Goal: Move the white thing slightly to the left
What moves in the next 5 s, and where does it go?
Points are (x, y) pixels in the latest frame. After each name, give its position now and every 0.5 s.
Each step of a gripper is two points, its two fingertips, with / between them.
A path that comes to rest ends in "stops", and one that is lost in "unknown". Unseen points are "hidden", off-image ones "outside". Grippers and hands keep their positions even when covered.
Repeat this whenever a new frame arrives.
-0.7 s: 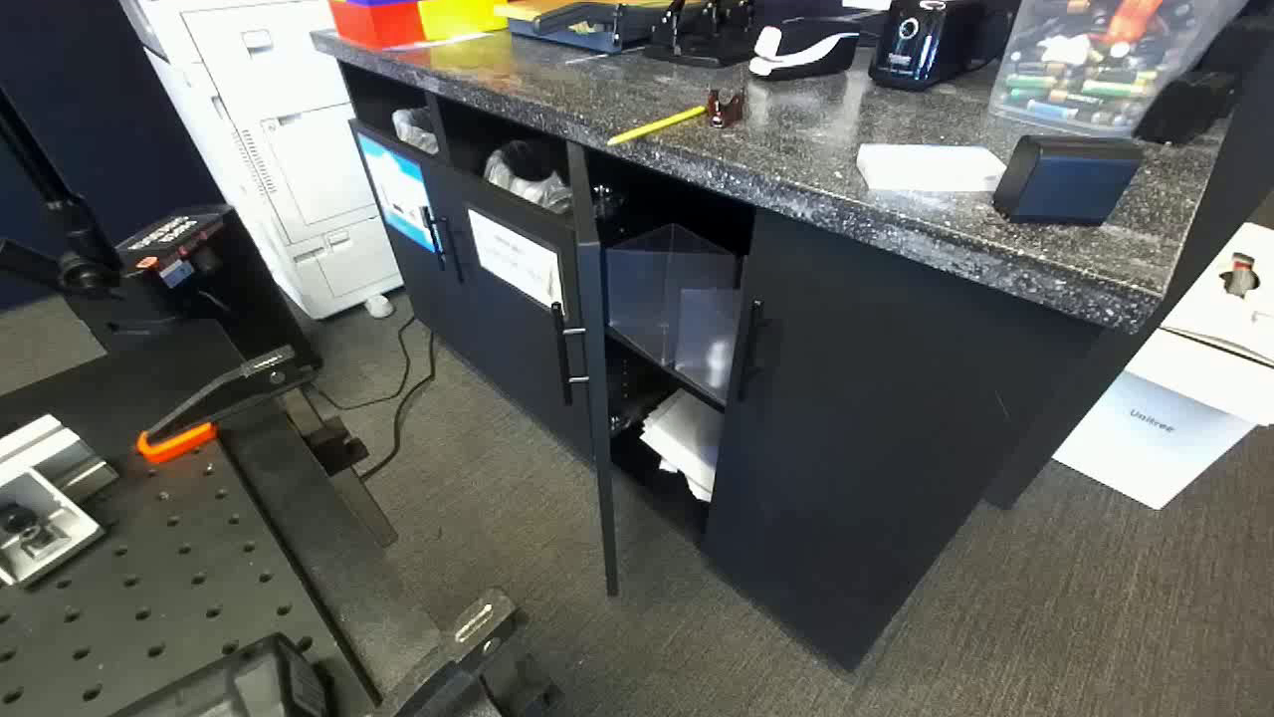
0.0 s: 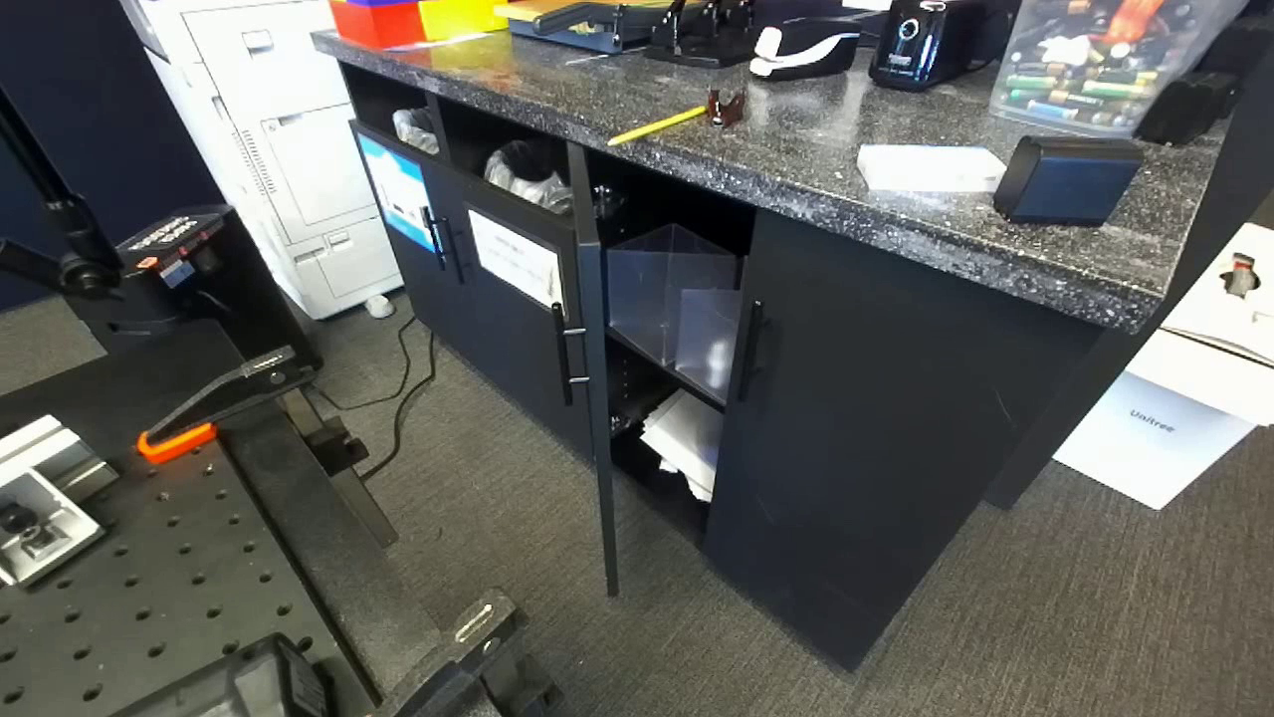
small white box: (930, 167) (930, 167) (930, 167) (930, 167) (930, 167) (930, 167) (930, 165) (893, 120) (843, 83) (805, 78) (774, 111)
gripper: outside outside (900, 132)/(819, 92) (907, 172)/(857, 129) (917, 173)/(875, 130) (900, 203)/(863, 161) (896, 185)/(869, 160) (873, 152)/(842, 136) (805, 89)/(771, 81) (790, 94)/(752, 83) (774, 125)/(731, 112)

